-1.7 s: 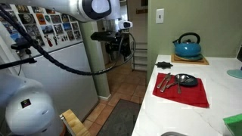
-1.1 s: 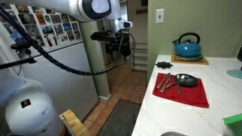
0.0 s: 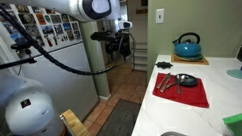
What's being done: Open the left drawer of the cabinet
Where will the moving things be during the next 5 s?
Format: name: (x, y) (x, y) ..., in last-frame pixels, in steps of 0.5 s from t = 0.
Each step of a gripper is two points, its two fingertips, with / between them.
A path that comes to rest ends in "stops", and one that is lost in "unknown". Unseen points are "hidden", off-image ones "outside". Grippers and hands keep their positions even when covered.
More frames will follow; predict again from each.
gripper: (126, 63)/(114, 61) (124, 63)/(114, 62) (130, 67)/(121, 67) (135, 75)/(126, 75) (135, 75)/(126, 76) (137, 78)/(128, 79) (143, 82)/(134, 83) (147, 84)/(138, 86) (150, 86)/(142, 88) (152, 87)/(146, 88) (151, 87)/(150, 88)

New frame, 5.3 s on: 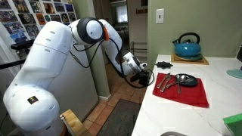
gripper: (151, 87)/(150, 87) (150, 86)/(148, 87) (143, 83)/(141, 83) (130, 76)/(128, 76) (136, 76)/(131, 77) (145, 78)/(137, 81) (146, 80)/(138, 82) (149, 84)/(141, 87) (152, 85)/(144, 88) (153, 87)/(149, 88) (152, 87)/(151, 87)

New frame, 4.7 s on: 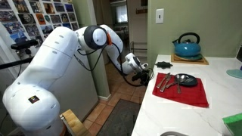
wooden cutlery drawer: hidden hidden hidden (144, 97) (138, 96) (142, 96) (145, 97) (146, 97) (146, 97) (146, 97) (143, 97)
gripper: (152, 87)/(151, 88) (151, 87)/(150, 87) (145, 86)/(144, 86) (133, 84)/(131, 84) (128, 80)/(125, 81) (131, 72)/(125, 76) (136, 66)/(129, 71) (144, 73)/(140, 73) (142, 76)/(142, 76) (139, 75)/(139, 75) (137, 74)/(137, 74)

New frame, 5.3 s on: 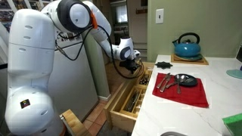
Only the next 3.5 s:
wooden cutlery drawer: (140, 96) (132, 95) (128, 94) (123, 94) (120, 93) stops
gripper: (133, 73)/(133, 73) (125, 72)/(125, 72) (119, 71)/(119, 71) (115, 71)/(115, 71) (113, 70)/(113, 70) (122, 71)/(121, 71) (132, 69)/(124, 69) (133, 65)/(124, 64)

